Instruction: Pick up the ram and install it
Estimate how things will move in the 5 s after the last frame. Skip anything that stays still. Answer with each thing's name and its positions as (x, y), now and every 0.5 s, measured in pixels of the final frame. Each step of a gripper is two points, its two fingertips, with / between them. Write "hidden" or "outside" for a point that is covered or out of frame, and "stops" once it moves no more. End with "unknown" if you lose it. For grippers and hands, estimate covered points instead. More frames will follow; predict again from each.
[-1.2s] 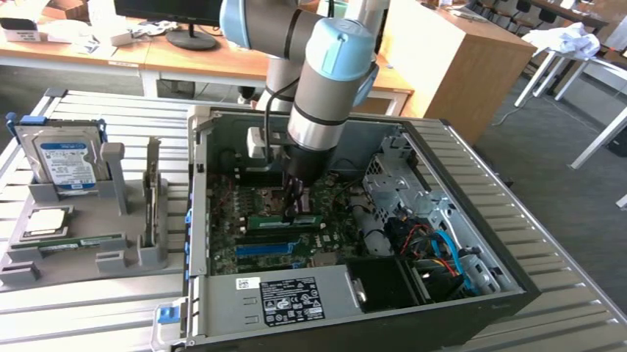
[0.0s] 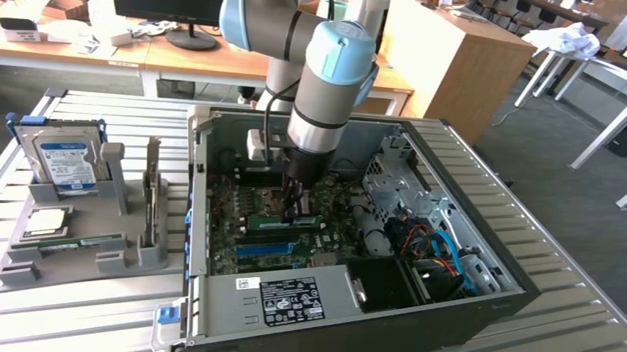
gripper: (286, 221)/(286, 222) (286, 222)/(286, 222) (286, 223)/(286, 224) (286, 223)/(286, 224) (287, 218)/(288, 222) (289, 213)/(289, 213) (301, 213)/(301, 213) (307, 210)/(307, 211) (318, 210)/(318, 210) (329, 210)/(329, 210) (336, 209)/(336, 209)

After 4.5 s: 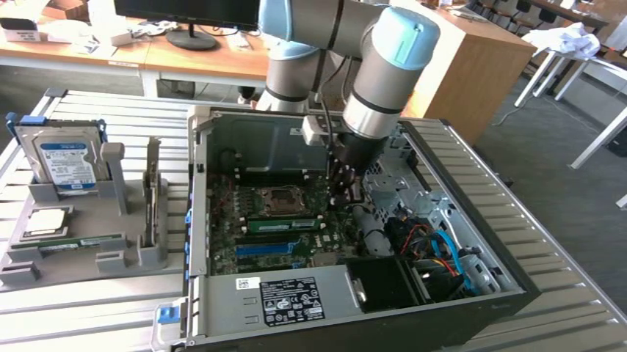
gripper: (329, 210)/(329, 210) (336, 209)/(336, 209) (338, 209)/(338, 209) (332, 210)/(332, 210) (321, 214)/(321, 214) (320, 217)/(320, 217) (319, 220)/(319, 220) (319, 222)/(319, 222) (319, 217)/(319, 217) (309, 217)/(309, 217) (296, 217)/(296, 217)

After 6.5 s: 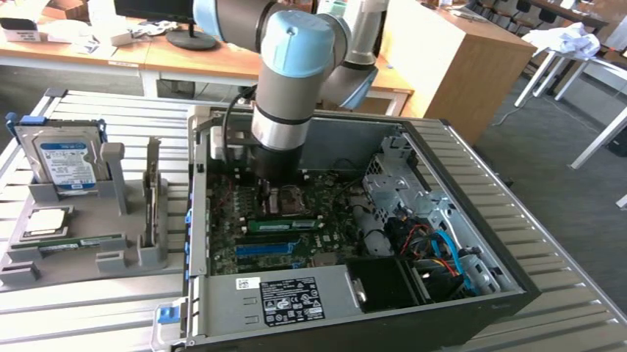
gripper: (261, 220)/(261, 221) (260, 224)/(260, 224) (261, 218)/(261, 218) (267, 216)/(267, 216) (277, 215)/(277, 215) (289, 214)/(289, 214) (299, 213)/(299, 213) (308, 212)/(308, 212) (318, 212)/(318, 212) (323, 210)/(323, 210) (328, 206)/(328, 206)

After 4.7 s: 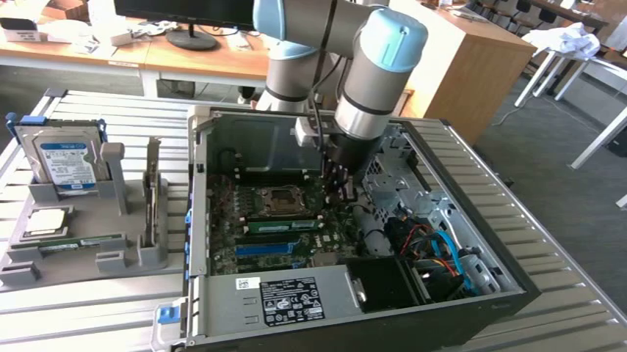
gripper: (325, 208)/(325, 208) (330, 205)/(330, 205) (335, 202)/(335, 203) (340, 200)/(340, 200) stops

